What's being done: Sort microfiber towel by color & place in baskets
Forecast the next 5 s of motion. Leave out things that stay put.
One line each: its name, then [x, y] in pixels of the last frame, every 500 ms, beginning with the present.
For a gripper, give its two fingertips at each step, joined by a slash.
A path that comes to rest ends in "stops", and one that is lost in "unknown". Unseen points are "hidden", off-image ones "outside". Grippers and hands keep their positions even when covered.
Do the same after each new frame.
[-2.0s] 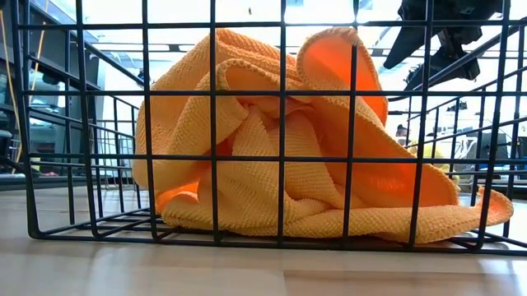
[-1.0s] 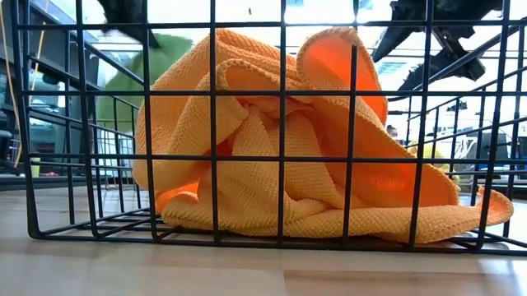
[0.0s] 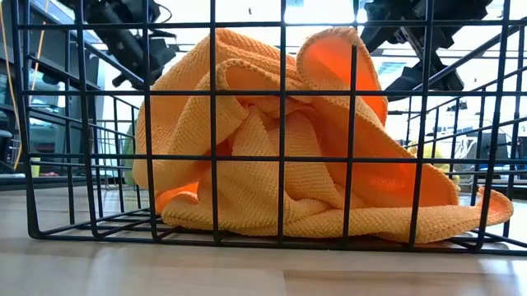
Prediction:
green microfiber towel: hidden hidden hidden hidden hidden hidden [271, 40] [268, 40] [246, 48] [180, 86] [162, 128]
robot's left gripper: [167, 103]/[168, 103] [171, 101]/[176, 99] [162, 70]/[170, 60] [151, 34]/[157, 14] outside outside outside outside [251, 1]/[251, 1] [170, 40]/[170, 40] [161, 114]/[161, 114]
robot's right gripper: [343, 69]/[369, 102] [328, 49]/[351, 86] [304, 64]/[327, 97] [275, 148]/[303, 169] [279, 167]/[283, 170] [276, 2]/[276, 2] outside outside outside outside outside

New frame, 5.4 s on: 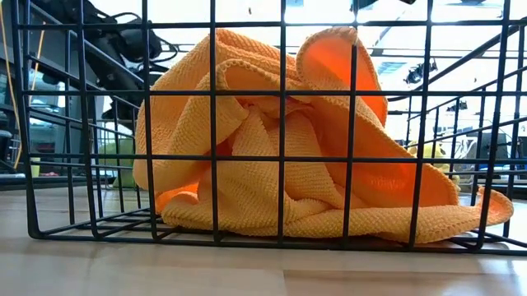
green microfiber towel: hidden hidden hidden hidden hidden hidden hidden hidden [256, 35] [274, 22] [289, 9]
robot's left gripper: [155, 141]/[159, 140] [168, 94]/[178, 89] [165, 88]/[173, 69] [185, 43]/[190, 20] [190, 25]/outside outside outside outside outside outside outside
robot's right gripper: outside/[352, 10] [382, 39]/[392, 54] outside outside outside outside [422, 23]/[422, 23] outside outside outside outside

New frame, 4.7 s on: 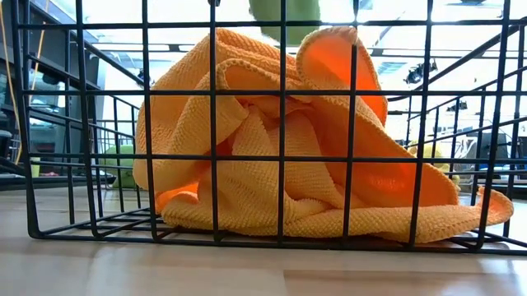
green microfiber towel: [155, 173] [155, 173] [155, 173] [155, 173] [155, 173] [155, 173] [155, 173] [155, 173] [146, 175] stops
green microfiber towel: [138, 164] [138, 164] [138, 164] [137, 166] [134, 168] [133, 169] [132, 169] [132, 169] [121, 170] stops
green microfiber towel: [287, 13] [290, 7] [221, 44] [162, 111] [152, 157] [152, 157] [151, 159] [150, 161] [142, 161] [138, 159] [138, 159]
robot's left gripper: outside outside [186, 44]/[186, 44] [160, 108]/[160, 108] [146, 154]/[147, 155] [153, 135]/[162, 133] [170, 93]/[172, 91] [164, 146]/[164, 146] [145, 179]/[145, 179] [170, 112]/[170, 112] [173, 33]/[173, 33]

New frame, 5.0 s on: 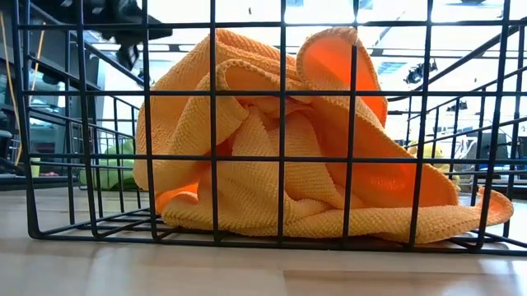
robot's left gripper: [173, 33]/[173, 33] [148, 59]/[148, 59] [141, 60]/[141, 60] [141, 61]/[141, 61] [141, 61]/[141, 61] [141, 61]/[141, 61] [141, 61]/[141, 61] [141, 61]/[141, 61] [140, 61]/[140, 61] [134, 51]/[134, 51] [135, 63]/[135, 63]
robot's right gripper: outside outside outside [354, 36]/[354, 36] [409, 38]/[409, 38] [414, 69]/[414, 69] [406, 85]/[406, 85] [403, 91]/[403, 91] [411, 91]/[410, 91] [416, 59]/[416, 59] [416, 61]/[416, 61]

